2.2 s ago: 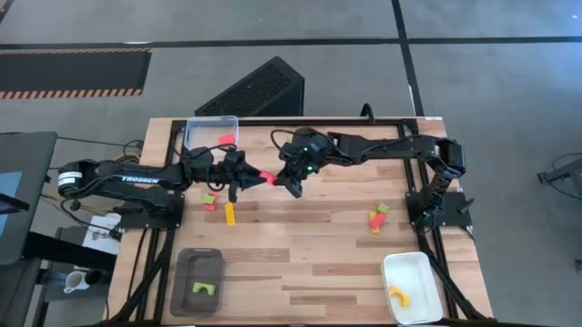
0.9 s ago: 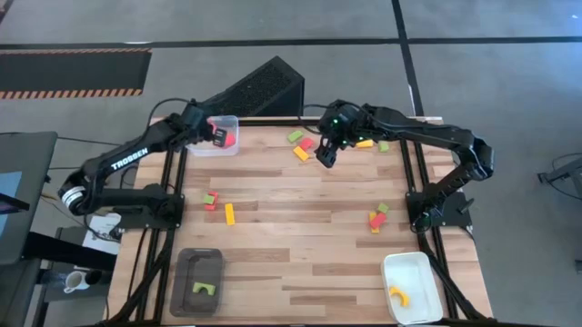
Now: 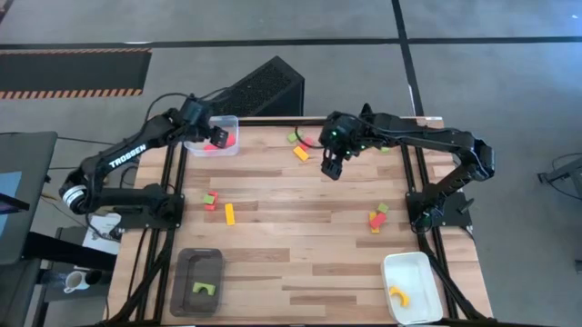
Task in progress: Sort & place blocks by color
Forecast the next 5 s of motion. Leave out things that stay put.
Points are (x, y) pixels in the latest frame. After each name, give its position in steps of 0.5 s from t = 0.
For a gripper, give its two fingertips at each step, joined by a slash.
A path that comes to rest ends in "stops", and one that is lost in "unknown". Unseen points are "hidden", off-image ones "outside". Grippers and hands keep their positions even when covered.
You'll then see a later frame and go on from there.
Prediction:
green cube block: (209, 199) (209, 199) (209, 199) (209, 199) (209, 199) hidden hidden hidden hidden hidden (211, 267)
robot's left gripper: (210, 129)/(221, 134) (229, 172)/(236, 180) (205, 193)/(215, 198) (203, 195)/(214, 199) (205, 196)/(216, 200) (204, 197)/(215, 201) (207, 200)/(214, 203) (211, 197)/(217, 202) (205, 233)/(209, 237) (197, 273)/(198, 280) (199, 271)/(199, 284)

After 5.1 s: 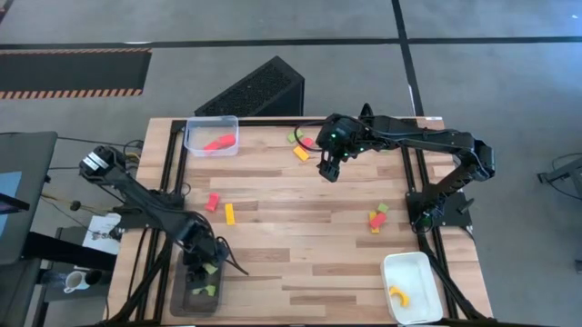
red cylinder block: (377, 220) (377, 220) (377, 220) (377, 220) (377, 220) (376, 220) (375, 221) (375, 221) (371, 218) (348, 205) (309, 182)
robot's left gripper: (198, 269)/(198, 283) (210, 250)/(209, 265) (239, 199)/(239, 213) (243, 179)/(244, 193) (244, 177)/(245, 191) (246, 177)/(246, 191) (245, 178)/(245, 192) (245, 178)/(245, 192) (245, 178)/(245, 192) (262, 176)/(259, 188) (271, 156)/(266, 169)
robot's right gripper: (317, 168)/(324, 151) (321, 169)/(329, 153) (354, 185)/(367, 171) (379, 207)/(396, 199) (373, 217)/(392, 215) (366, 223)/(385, 223) (362, 221)/(381, 222) (366, 220)/(381, 220) (368, 220)/(376, 220) (350, 210)/(357, 208) (299, 187)/(302, 182)

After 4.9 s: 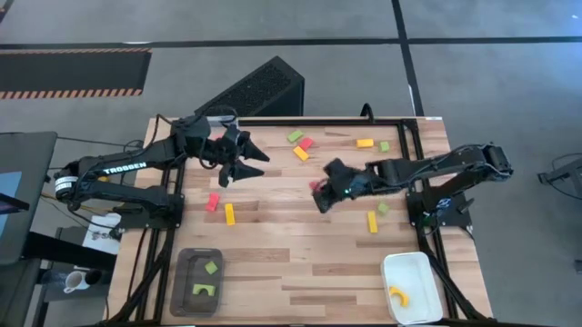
red cylinder block: (316, 188) (291, 166) (291, 159) (292, 154) (292, 154) (291, 154) (278, 145) (219, 123) (209, 135) (211, 137) hidden
robot's left gripper: (269, 159)/(264, 171) (281, 154)/(277, 166) (289, 154)/(285, 165) (292, 149)/(290, 160) (298, 150)/(296, 159) (297, 154)/(296, 159) (288, 137)/(288, 141) (218, 120)/(223, 122) (208, 128)/(215, 130) (205, 124)/(221, 129) (226, 135)/(240, 143)
robot's right gripper: (313, 194)/(318, 190) (288, 173)/(289, 167) (288, 170)/(289, 163) (289, 162)/(291, 155) (289, 163)/(291, 157) (289, 164)/(291, 158) (293, 157)/(298, 145) (301, 155)/(307, 144) (299, 156)/(305, 146) (301, 167)/(308, 156) (315, 176)/(322, 165)

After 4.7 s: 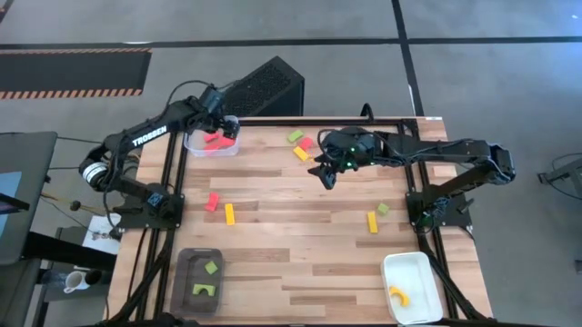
yellow rectangular block: (301, 153) (301, 153) (301, 153) (301, 153) (301, 153) (301, 153) hidden (303, 157) (303, 162) (303, 166) (302, 169)
robot's left gripper: (216, 124)/(231, 130) (231, 141)/(244, 151) (245, 162)/(255, 175) (243, 162)/(252, 175) (242, 159)/(250, 171) (241, 164)/(249, 177) (241, 165)/(249, 178) (241, 166)/(248, 179) (241, 166)/(248, 180) (239, 167)/(247, 180) (251, 170)/(258, 184)
robot's right gripper: (308, 171)/(314, 160) (320, 179)/(327, 167) (338, 167)/(347, 156) (346, 157)/(357, 151) (316, 146)/(326, 141) (298, 154)/(308, 148) (299, 161)/(309, 153) (298, 160)/(307, 153) (301, 161)/(306, 157) (300, 169)/(302, 167) (320, 168)/(320, 167)

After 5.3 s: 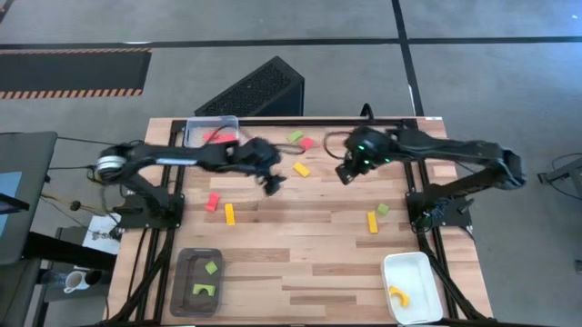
yellow rectangular block: (301, 169) (301, 169) (301, 170) (302, 175) (303, 176) hidden (354, 228) (362, 250) (376, 277) (390, 266) (389, 269)
robot's left gripper: (280, 162)/(286, 177) (296, 159)/(308, 170) (293, 157)/(305, 170) (293, 167)/(305, 179) (296, 167)/(306, 179) (299, 168)/(306, 178) (339, 200)/(340, 213) (361, 253)/(355, 269) (381, 270)/(379, 288) (391, 255)/(391, 272) (392, 265)/(388, 282)
robot's right gripper: (339, 171)/(340, 171) (348, 177)/(349, 177) (348, 179)/(349, 178) (348, 179)/(348, 179) (347, 179)/(348, 179) (354, 179)/(355, 179) (374, 179)/(374, 178) (376, 177)/(376, 177) (375, 176)/(376, 175) (376, 180)/(376, 180) (372, 182)/(372, 181)

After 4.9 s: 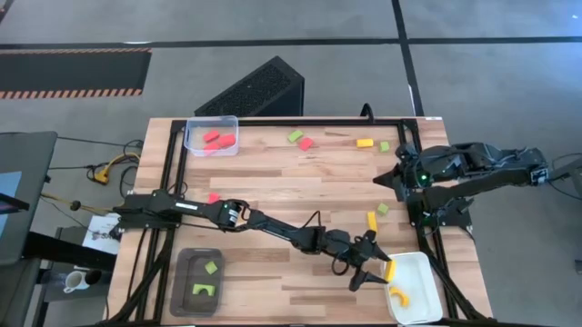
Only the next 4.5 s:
yellow rectangular block: (389, 271) (390, 268) (393, 282) (404, 280) stops
robot's left gripper: (393, 265)/(389, 282) (391, 259)/(389, 275) (394, 256)/(392, 274) (380, 252)/(380, 269) (328, 221)/(330, 238) (275, 171)/(280, 182) (245, 163)/(246, 167) (251, 166)/(252, 171) (248, 165)/(250, 170) (246, 166)/(249, 171)
robot's right gripper: (373, 181)/(374, 181) (369, 184)/(369, 183) (368, 183)/(368, 183) (370, 185)/(371, 184) (372, 179)/(372, 179) (368, 176)/(369, 175) (358, 184)/(363, 179) (378, 201)/(391, 191) (381, 209)/(390, 195) (380, 217)/(388, 204)

